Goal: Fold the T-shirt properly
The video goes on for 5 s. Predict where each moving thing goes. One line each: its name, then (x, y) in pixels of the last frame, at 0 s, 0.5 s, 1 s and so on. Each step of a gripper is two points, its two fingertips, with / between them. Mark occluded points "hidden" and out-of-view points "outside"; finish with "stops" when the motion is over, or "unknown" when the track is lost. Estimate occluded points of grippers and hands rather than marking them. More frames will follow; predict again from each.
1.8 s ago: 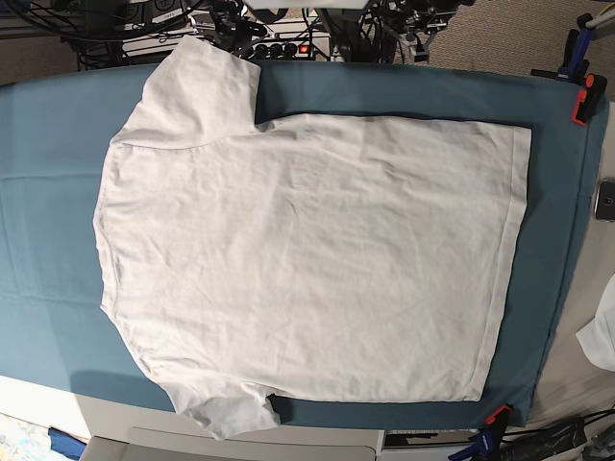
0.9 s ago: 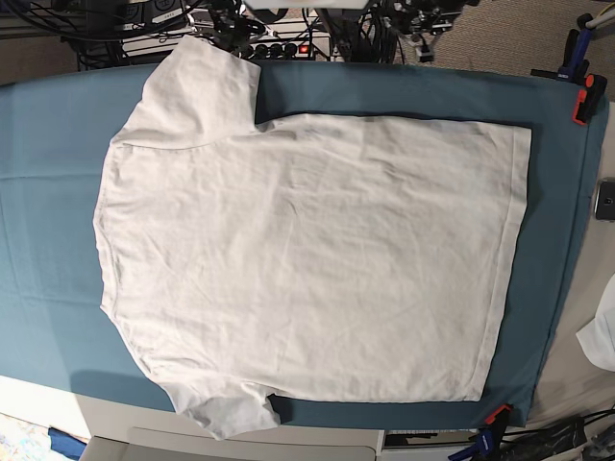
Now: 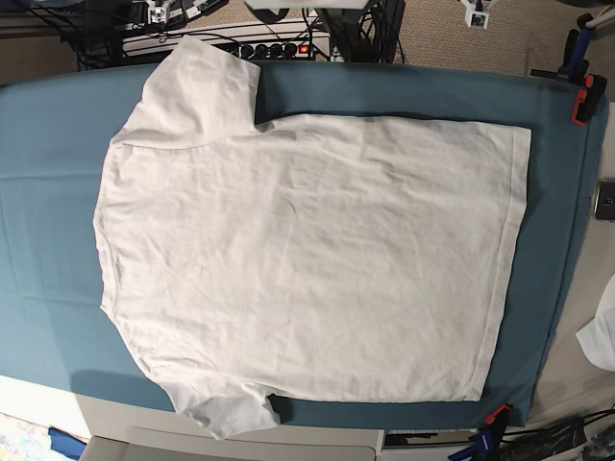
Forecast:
robot's left gripper: (463, 0)/(462, 0) (472, 14)/(471, 13) (475, 26)/(474, 26) (477, 50)/(476, 50) (477, 52)/(476, 51) (480, 57)/(473, 54) (480, 62)/(473, 60) (480, 69)/(473, 67) (480, 69)/(473, 67) (480, 71)/(473, 68) (508, 111)/(495, 108)
robot's right gripper: outside (164, 25)/(164, 25) (125, 94)/(125, 94) (101, 84)/(101, 84) (107, 81)/(107, 81) (117, 97)/(110, 88) (161, 97)/(152, 89) (166, 95)/(156, 86) (171, 94)/(161, 85) (170, 85)/(163, 79) (168, 79)/(167, 78)

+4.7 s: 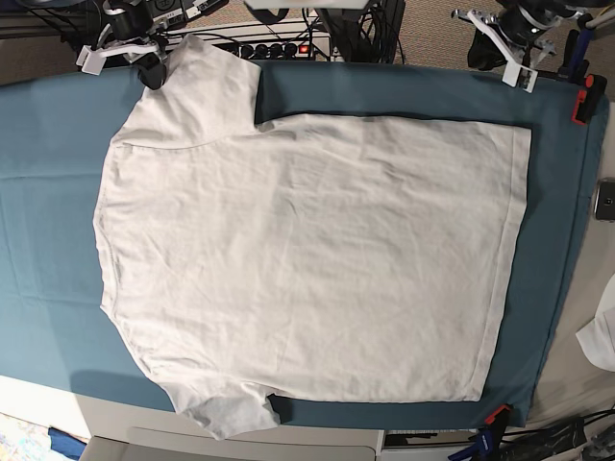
white T-shirt: (298, 249) (298, 249) (298, 249) (298, 249) (298, 249) (298, 249) (298, 247) (297, 244) (295, 232) (292, 215) (289, 202)
robot's left gripper: (480, 70)/(473, 68) (549, 140)/(533, 139) (584, 154)/(573, 158) (573, 153)/(563, 157) (571, 156)/(559, 157) (532, 148)/(520, 147) (518, 151)/(516, 151) (519, 151)/(517, 151) (511, 127)/(510, 127) (526, 109)/(524, 108) (516, 89)/(514, 88)
robot's right gripper: (168, 80)/(167, 79) (168, 78)/(167, 78) (168, 79)/(167, 78) (168, 79)/(167, 78) (168, 78)/(167, 78) (168, 79)/(167, 78) (169, 80)/(168, 80) (179, 79)/(179, 79) (179, 44)/(178, 44) (147, 15)/(146, 15) (148, 7)/(147, 7)

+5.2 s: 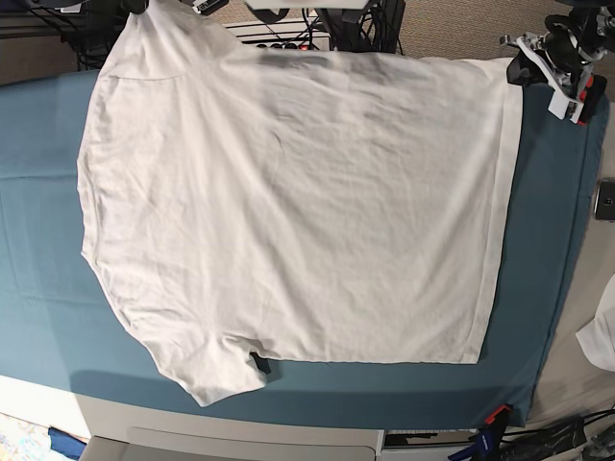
white T-shirt: (288, 199) (288, 191) (287, 190) (286, 202) (284, 220) (283, 235) (283, 239) stops
robot's left gripper: (516, 85)/(514, 85) (518, 68)/(516, 68) (510, 78)/(508, 78) (505, 130)/(502, 129) (505, 177)/(502, 176) (520, 185)/(517, 184) (531, 186)/(528, 186) (532, 190)/(511, 183) (537, 191)/(515, 183) (539, 191)/(516, 183) (536, 183)/(513, 177)
robot's right gripper: (148, 1)/(148, 1) outside (155, 22)/(155, 22) (133, 118)/(132, 118) (136, 158)/(135, 157) (159, 195)/(158, 195) (148, 202)/(146, 202) (151, 206)/(137, 205) (72, 191)/(55, 183) (77, 139)/(69, 126) (109, 153)/(102, 145)

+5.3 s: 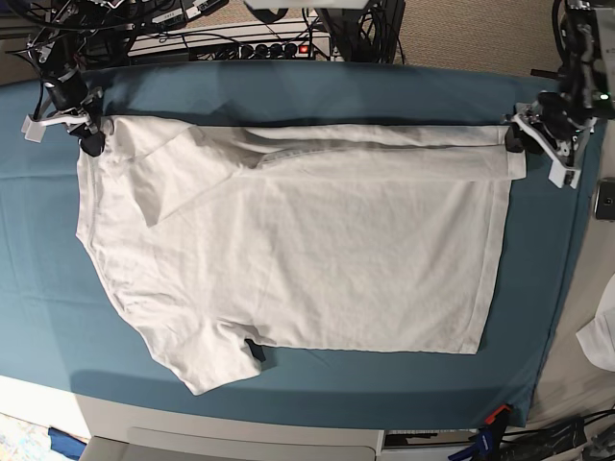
white T-shirt: (283, 240) (283, 240) (283, 240) (285, 233) (288, 215) (286, 203) stops
robot's left gripper: (531, 158)/(511, 156) (536, 151)/(520, 151) (518, 149)/(509, 148) (530, 146)/(528, 146) (533, 126)/(532, 126) (530, 112)/(529, 112) (548, 119)/(535, 117) (557, 135)/(543, 131) (578, 258)/(562, 255) (536, 323)/(524, 326) (511, 314)/(501, 320)
robot's right gripper: (108, 146)/(106, 144) (109, 146)/(107, 145) (109, 147)/(107, 145) (106, 133)/(104, 132) (99, 109)/(98, 108) (95, 93)/(94, 91) (92, 100)/(83, 95) (60, 144)/(50, 139) (55, 202)/(44, 197) (115, 230)/(101, 229) (120, 243)/(105, 241)

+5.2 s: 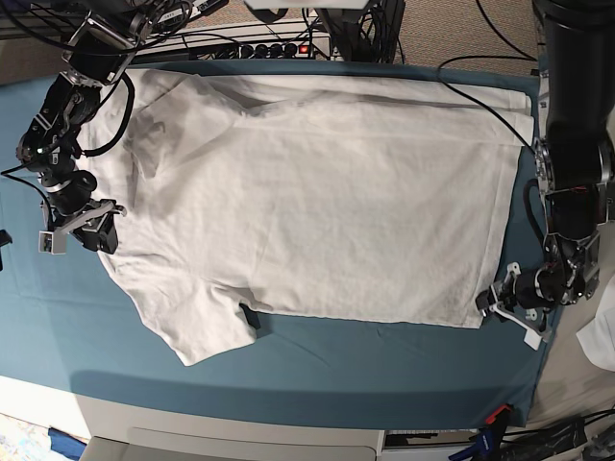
robot's left gripper: (494, 308)/(484, 313) (503, 300)/(492, 306) (492, 304)/(481, 309) (480, 307)/(478, 308) (474, 307)/(472, 308) (473, 305)/(472, 306) (472, 306)/(470, 307) (472, 306)/(470, 307) (472, 306)/(470, 307) (472, 306)/(470, 307) (475, 302)/(473, 302)
robot's right gripper: (120, 242)/(106, 241) (120, 242)/(106, 241) (120, 242)/(106, 241) (119, 245)/(104, 244) (95, 286)/(82, 281) (113, 272)/(96, 262) (130, 279)/(112, 267) (135, 281)/(119, 270) (132, 272)/(130, 270) (135, 269)/(133, 268) (120, 254)/(117, 254)

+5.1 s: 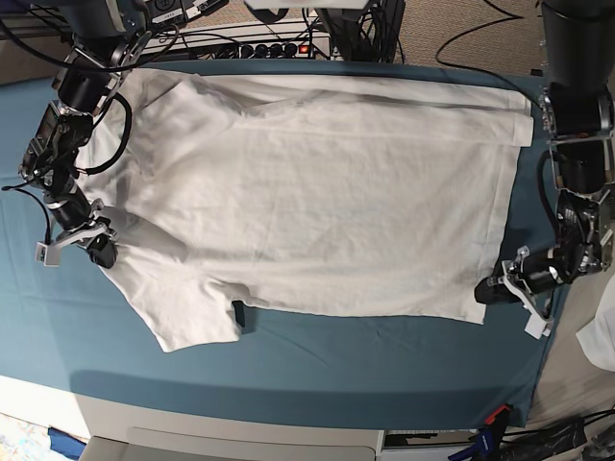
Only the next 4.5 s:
white T-shirt: (288, 199) (288, 184) (287, 169) (287, 163) (286, 157) (286, 153) (286, 150) stops
robot's left gripper: (481, 303)/(480, 303) (487, 296)/(486, 296) (504, 271)/(503, 271) (507, 237)/(506, 237) (512, 212)/(511, 212) (511, 209)/(510, 209) (512, 198)/(511, 198) (510, 190)/(508, 189) (531, 193)/(524, 190) (572, 228)/(564, 226)
robot's right gripper: (118, 258)/(116, 257) (121, 241)/(119, 241) (104, 219)/(102, 219) (111, 206)/(109, 206) (112, 185)/(110, 185) (101, 182)/(99, 182) (105, 168)/(103, 168) (104, 160)/(101, 161) (93, 169)/(82, 170) (51, 221)/(39, 220)

